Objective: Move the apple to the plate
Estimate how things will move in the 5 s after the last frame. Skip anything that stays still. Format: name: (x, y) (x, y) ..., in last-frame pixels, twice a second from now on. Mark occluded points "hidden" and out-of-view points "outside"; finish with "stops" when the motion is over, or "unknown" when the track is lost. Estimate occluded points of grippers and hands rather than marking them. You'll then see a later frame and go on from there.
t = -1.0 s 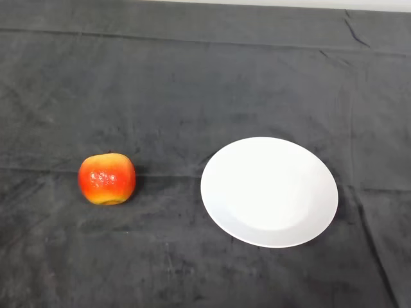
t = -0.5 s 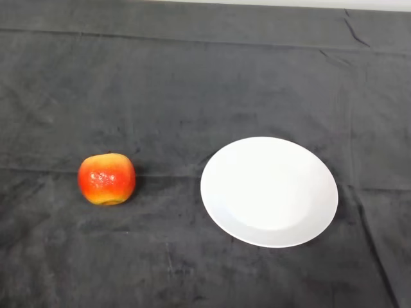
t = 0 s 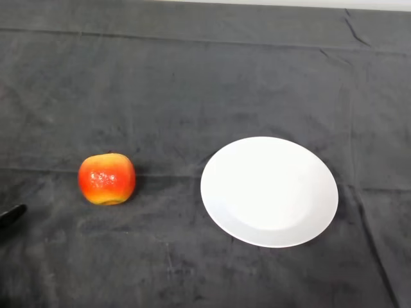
red and yellow apple: (107, 179) (107, 179) (107, 179) (110, 180) (131, 185) (179, 188) (191, 188) (229, 166) (253, 180) (271, 198) (272, 184)
robot's left hand: outside (42, 183) (84, 189) (111, 189) (144, 191) (190, 200) (202, 200) (237, 178) (259, 192) (277, 195) (264, 181)

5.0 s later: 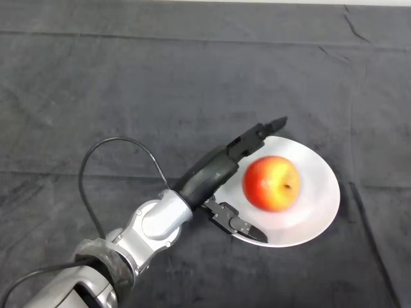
red and yellow apple: (272, 184) (262, 155) (241, 157) (256, 161) (252, 165) (256, 164) (254, 165) stops
robot's left hand: (264, 181) (227, 170) (183, 151) (131, 138) (47, 141) outside outside outside outside outside outside

